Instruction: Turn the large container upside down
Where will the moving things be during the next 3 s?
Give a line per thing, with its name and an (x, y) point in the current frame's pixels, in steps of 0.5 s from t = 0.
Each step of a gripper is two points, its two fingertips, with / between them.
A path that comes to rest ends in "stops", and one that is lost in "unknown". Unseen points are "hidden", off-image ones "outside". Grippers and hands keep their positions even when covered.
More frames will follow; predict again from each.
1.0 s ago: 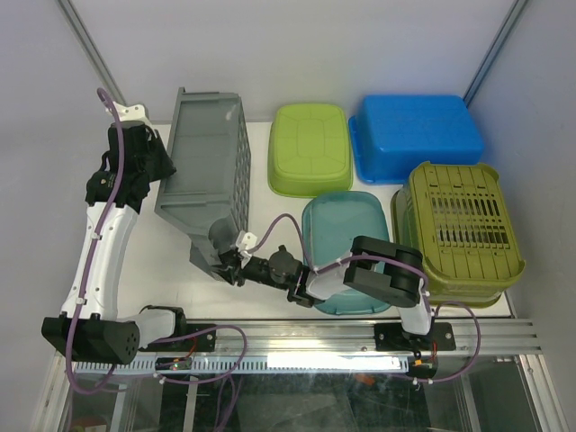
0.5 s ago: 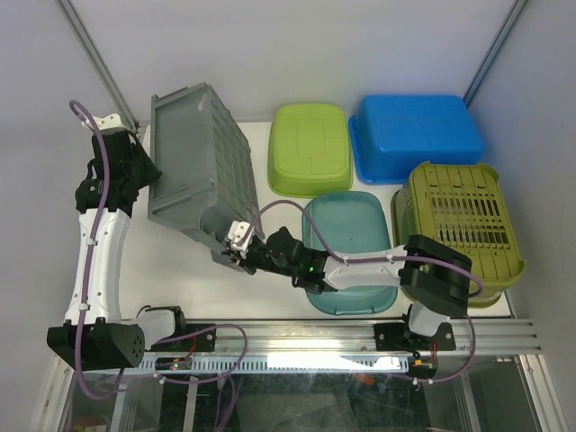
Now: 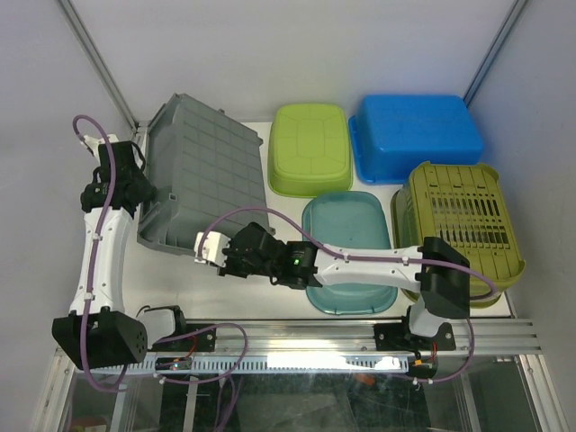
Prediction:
large gray crate: (203, 176) (197, 186) stops
robot's left gripper: (139, 194)/(145, 190) (110, 180)/(143, 158) (108, 159)/(142, 137) (123, 150)/(155, 132) (220, 160)/(248, 159) (230, 181)/(258, 179) (221, 179)/(251, 176)
robot's right gripper: (217, 259)/(217, 259) (203, 263)/(203, 263) (191, 258)/(191, 258) (187, 236)/(206, 204) (350, 188)/(386, 189) (389, 196)/(426, 205) (388, 196)/(425, 205)

